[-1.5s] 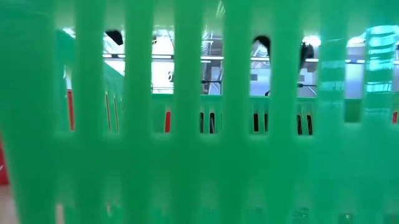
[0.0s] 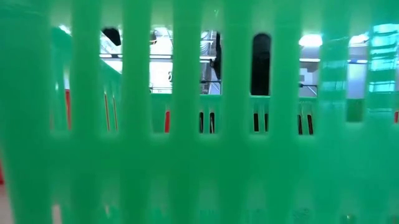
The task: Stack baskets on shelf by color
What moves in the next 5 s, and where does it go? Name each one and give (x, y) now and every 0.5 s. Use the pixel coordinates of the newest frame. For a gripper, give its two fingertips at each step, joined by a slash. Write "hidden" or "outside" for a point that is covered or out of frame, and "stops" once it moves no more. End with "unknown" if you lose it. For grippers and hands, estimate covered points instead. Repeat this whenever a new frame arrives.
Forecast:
right gripper: (240, 109)/(260, 107) (241, 94)/(258, 94) (242, 79)/(256, 81) (243, 65)/(254, 68) (246, 78)/(257, 82) (246, 92)/(258, 97) (246, 105)/(258, 107) (244, 106)/(257, 108) (244, 107)/(257, 109) (244, 107)/(257, 109) (246, 105)/(258, 106)

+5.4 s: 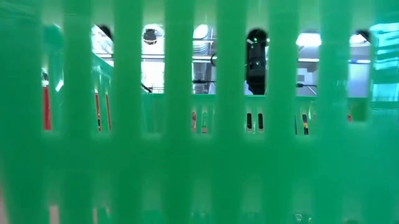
right gripper: (247, 103)/(259, 103) (239, 93)/(252, 94) (236, 102)/(250, 103) (234, 108)/(248, 109) (233, 86)/(247, 87) outside outside outside outside outside outside

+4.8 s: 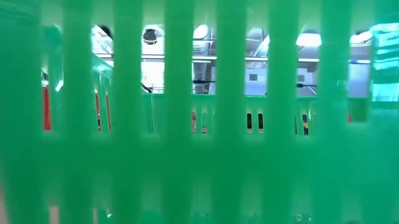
right gripper: outside outside outside outside outside outside outside outside outside (226, 74)/(246, 76) (236, 90)/(246, 93)

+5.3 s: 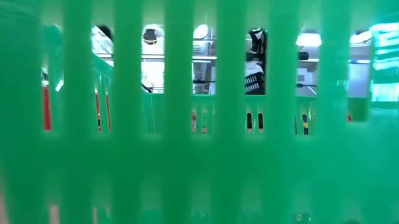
red plastic basket: (65, 121) (65, 121) (65, 121) (65, 121) (65, 121) (65, 121) (65, 121) (73, 116) (110, 87) (147, 59) (171, 50)
left gripper: (116, 44)/(125, 41) (116, 44)/(125, 41) (116, 44)/(125, 41) (116, 44)/(125, 41) (116, 44)/(125, 41) (112, 45)/(124, 43) (96, 55)/(127, 55) (107, 74)/(149, 70) (129, 56)/(158, 54) (150, 39)/(168, 38) (164, 36)/(174, 36)
right gripper: (237, 92)/(246, 94) (238, 96)/(247, 97) (239, 98)/(251, 100) (245, 99)/(264, 100) (252, 96)/(276, 96) (262, 77)/(282, 75) (266, 58)/(287, 57) (266, 58)/(287, 57) outside outside outside

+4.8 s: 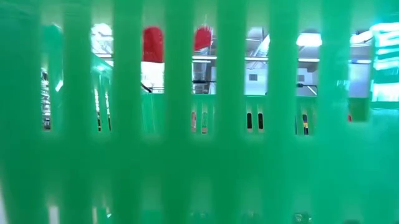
red plastic basket: (170, 42) (174, 61) (179, 79) (182, 94) (177, 96) (174, 100) (175, 108) (178, 111) stops
left gripper: (163, 28)/(173, 28) (165, 49)/(174, 49) (167, 69)/(175, 69) (168, 86)/(175, 86) (164, 89)/(171, 89) (161, 92)/(169, 92) (163, 101)/(171, 101) (163, 103)/(176, 103) (165, 91)/(182, 91) (168, 85)/(185, 85) (170, 92)/(186, 91)

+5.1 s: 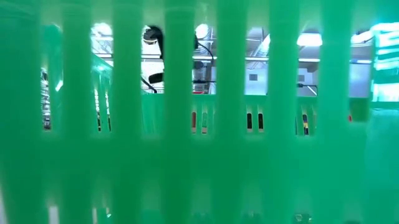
left gripper: (171, 95)/(186, 93) (173, 92)/(187, 90) (175, 93)/(187, 91) (176, 97)/(188, 95) (177, 101)/(188, 100) (176, 93)/(188, 92) (176, 94)/(188, 92) (174, 92)/(187, 91) (172, 89)/(186, 89) (175, 92)/(189, 92) (181, 99)/(195, 98)

